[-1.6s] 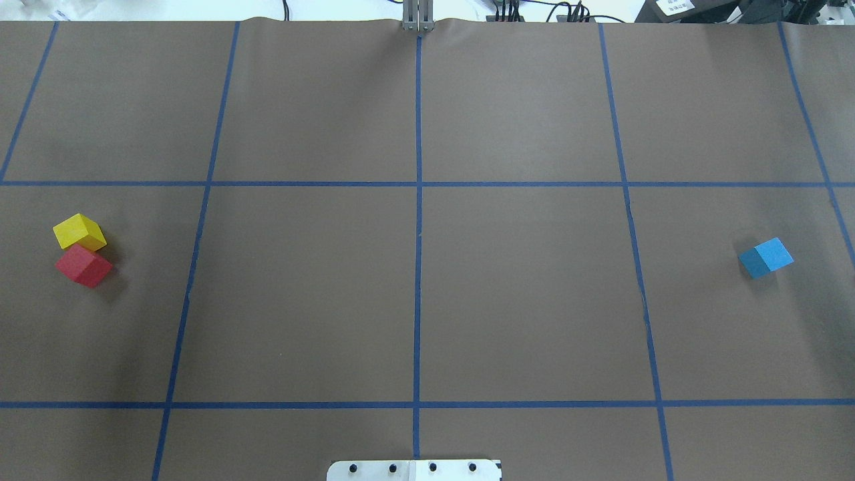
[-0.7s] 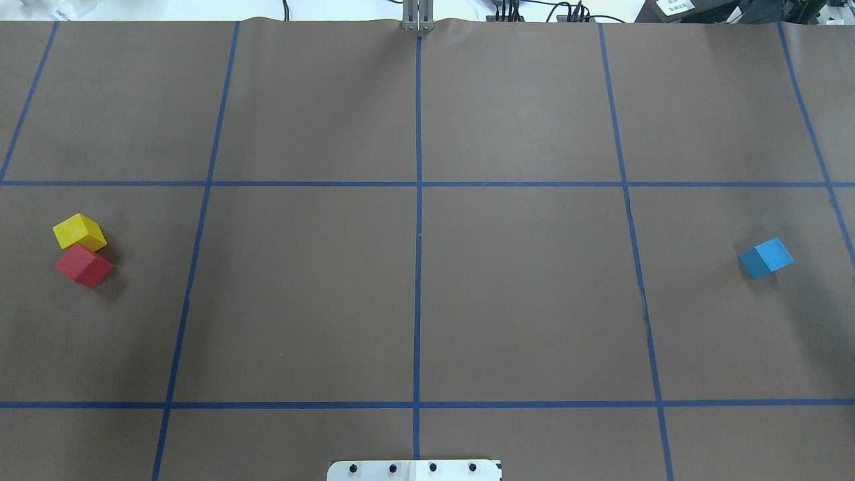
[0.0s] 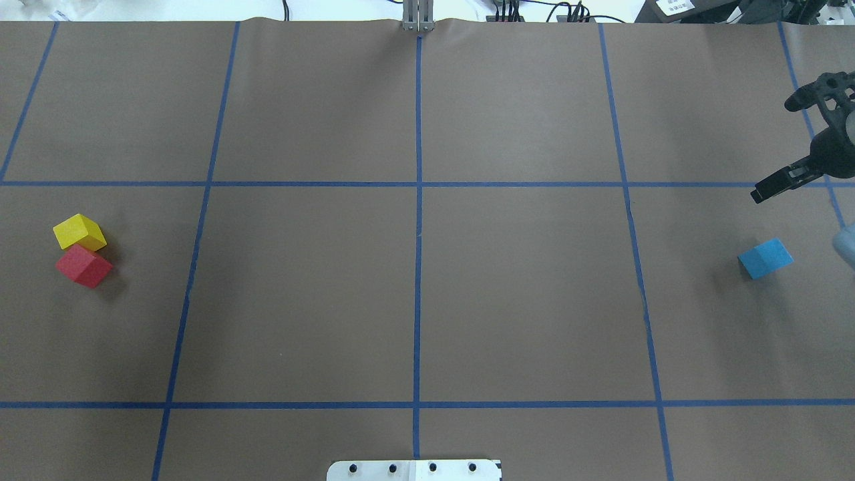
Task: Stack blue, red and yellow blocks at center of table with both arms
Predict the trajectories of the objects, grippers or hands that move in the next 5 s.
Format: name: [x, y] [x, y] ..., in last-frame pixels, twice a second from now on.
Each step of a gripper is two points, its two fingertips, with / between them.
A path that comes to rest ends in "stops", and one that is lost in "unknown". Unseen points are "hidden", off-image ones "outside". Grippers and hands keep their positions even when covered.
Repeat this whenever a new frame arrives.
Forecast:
blue block: [765, 258] [765, 258] [765, 258] [760, 247] [741, 211] [688, 168] [554, 191] [452, 220] [424, 233] [412, 238] [410, 239]
robot's right gripper: [753, 193]/[796, 175] [740, 226]/[778, 209] [741, 245]/[779, 228] [742, 254]/[779, 239] [744, 234]/[767, 227] [655, 161]/[684, 156] [495, 171]/[525, 170] [428, 219]/[457, 220] [412, 224]/[440, 226] [399, 228]/[433, 231] [385, 200]/[434, 206]

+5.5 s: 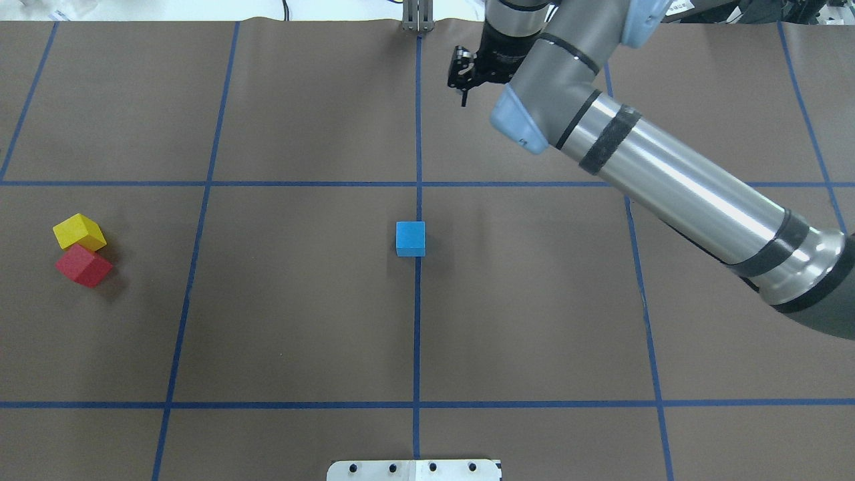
red block: [84, 266] [84, 266] [84, 266] [84, 266] [84, 266] [84, 266] [86, 266] [88, 266] [89, 266] [144, 242] [276, 228]
robot's left gripper: outside [5, 212]/[64, 203] outside/[56, 235] [19, 264]/[72, 239] [46, 272]/[97, 248] [57, 272]/[106, 248] [58, 273]/[107, 249] [66, 274]/[106, 254] [77, 267]/[107, 253] [131, 240]/[164, 231] [265, 222]/[301, 223]
robot's right gripper: [462, 107]/[513, 113] [584, 92]/[634, 87] [598, 103]/[647, 97] [596, 106]/[646, 100] [595, 108]/[644, 102] [593, 109]/[643, 103] [594, 109]/[643, 103] [593, 110]/[642, 104] [592, 110]/[641, 104] [597, 109]/[646, 103] [658, 90]/[707, 87]

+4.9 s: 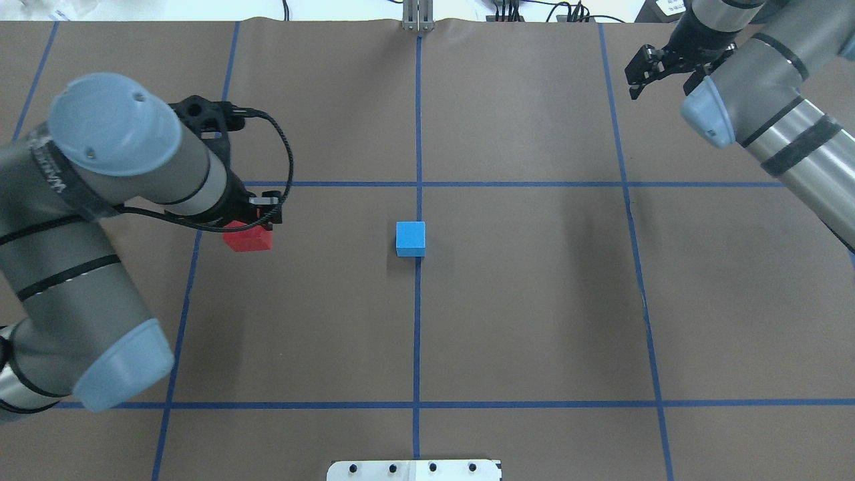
red block: [247, 234] [352, 213] [394, 213] [414, 214] [412, 217] [408, 219] stops
robot's left gripper: [233, 225]/[268, 223] [340, 202]/[372, 209] [382, 206]/[413, 210] [399, 209]/[429, 209] [397, 212]/[426, 213] [393, 215]/[422, 216] [395, 218]/[424, 218] [388, 218]/[429, 219] [382, 207]/[435, 207] [233, 178]/[290, 185] [58, 178]/[115, 193]
robot's right gripper: [633, 96]/[682, 92] [731, 84]/[780, 80] [798, 100]/[847, 96] [818, 123]/outside stops

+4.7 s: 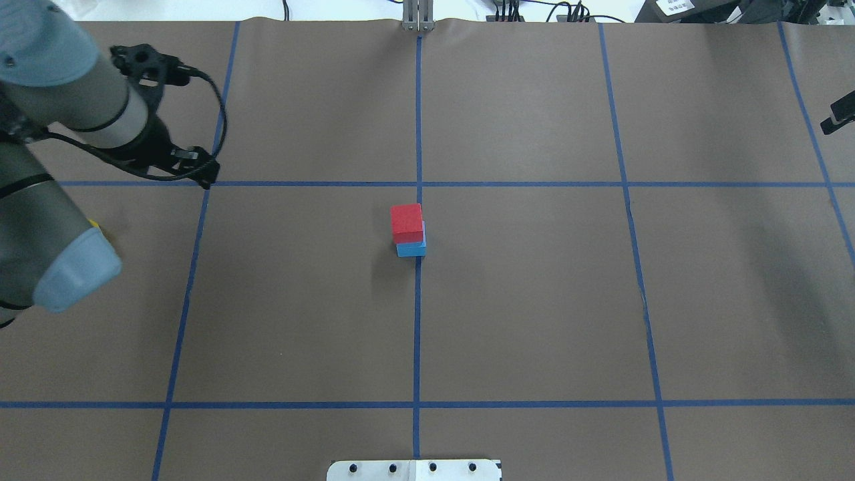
yellow block: [80, 235] [80, 235] [80, 235] [80, 235] [80, 235] [80, 235] [95, 225] [121, 207] [203, 191] [293, 195] [375, 200]
robot's left gripper: [141, 172]/[199, 184] [27, 194]/[84, 204] [30, 208]/[87, 198] [42, 218]/[94, 204] [53, 232]/[106, 220] [54, 240]/[107, 227] [66, 238]/[99, 231] [81, 223]/[112, 217] [191, 191]/[223, 187] [318, 196]/[351, 191] [376, 203]/[408, 198]

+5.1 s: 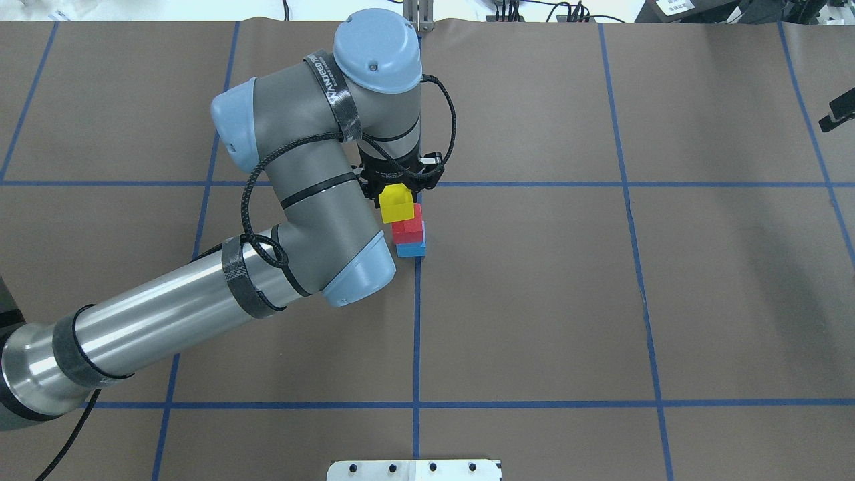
robot's left gripper: [380, 203]/[411, 198] [386, 203]/[417, 199] [390, 210]/[420, 206] [393, 215]/[424, 211] [380, 216]/[433, 208] [372, 205]/[427, 196] [234, 196]/[293, 192] outside/[61, 158] outside outside outside
robot's right gripper: [820, 126]/outside [820, 126]/outside [821, 126]/outside [821, 126]/outside [820, 125]/outside [820, 122]/outside [834, 116]/outside [850, 118]/outside outside outside outside

